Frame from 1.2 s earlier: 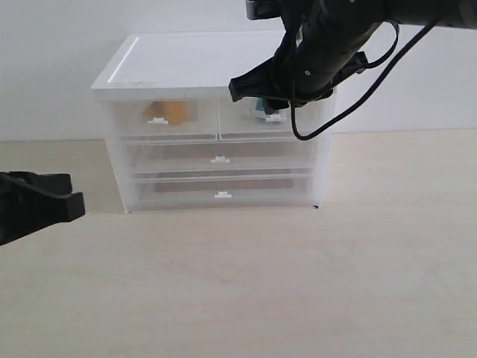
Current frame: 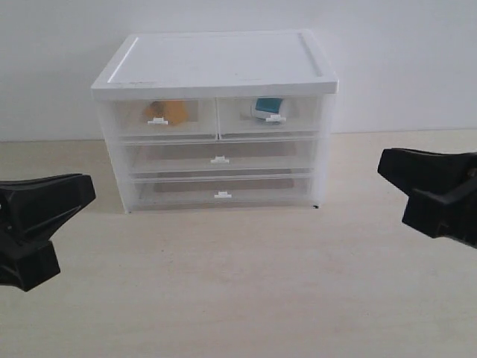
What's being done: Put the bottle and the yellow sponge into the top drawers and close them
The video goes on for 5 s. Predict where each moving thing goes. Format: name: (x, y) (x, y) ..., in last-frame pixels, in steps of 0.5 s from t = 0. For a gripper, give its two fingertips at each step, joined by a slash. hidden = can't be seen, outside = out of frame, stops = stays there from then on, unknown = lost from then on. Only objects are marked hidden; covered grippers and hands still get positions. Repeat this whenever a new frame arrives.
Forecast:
robot's left gripper: (90, 183)/(93, 184) (95, 201)/(98, 202) (95, 201)/(98, 202) outside outside outside outside outside outside stops
robot's right gripper: (385, 160)/(385, 160) (387, 177)/(387, 177) (387, 177)/(387, 177) (387, 177)/(387, 177) (387, 177)/(387, 177) (387, 177)/(387, 177) (387, 177)/(387, 177) (387, 176)/(387, 176) (387, 176)/(387, 176) (389, 167)/(389, 167) outside

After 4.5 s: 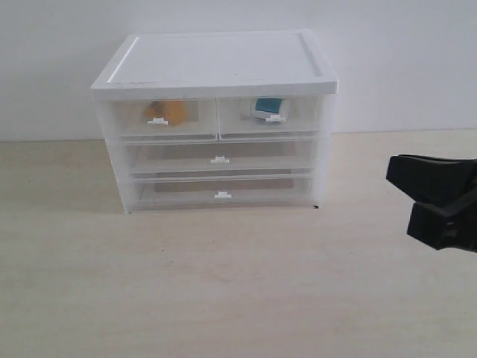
robot's right gripper: (393, 165)/(393, 165) outside outside outside outside outside stops

